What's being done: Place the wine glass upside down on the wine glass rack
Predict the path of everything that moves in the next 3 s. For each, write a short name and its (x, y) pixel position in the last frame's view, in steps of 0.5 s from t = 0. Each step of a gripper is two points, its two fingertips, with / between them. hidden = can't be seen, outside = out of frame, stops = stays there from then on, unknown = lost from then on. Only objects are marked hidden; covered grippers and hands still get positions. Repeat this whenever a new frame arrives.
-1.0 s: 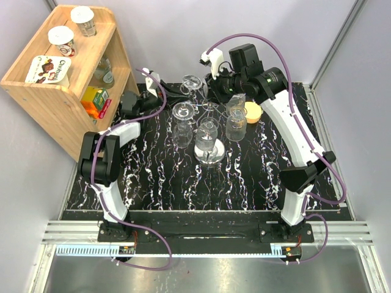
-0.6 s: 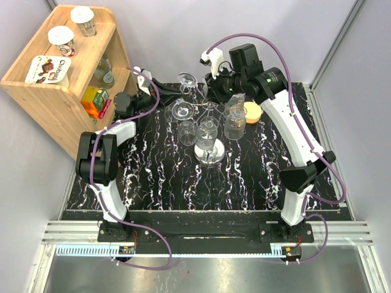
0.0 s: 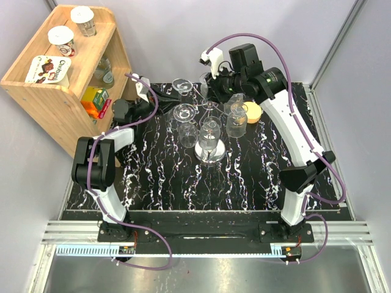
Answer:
robot's left gripper: (180, 99)/(181, 100) (180, 101)/(181, 103) (180, 102)/(181, 104) (179, 101)/(182, 109) (170, 95)/(176, 108) (148, 76)/(163, 94) (122, 79)/(145, 88)
robot's right gripper: (207, 98)/(208, 97) (207, 97)/(208, 96) (207, 97)/(208, 96) (208, 96)/(209, 95) (207, 100)/(214, 93) (216, 97)/(234, 80) (274, 86)/(303, 78)

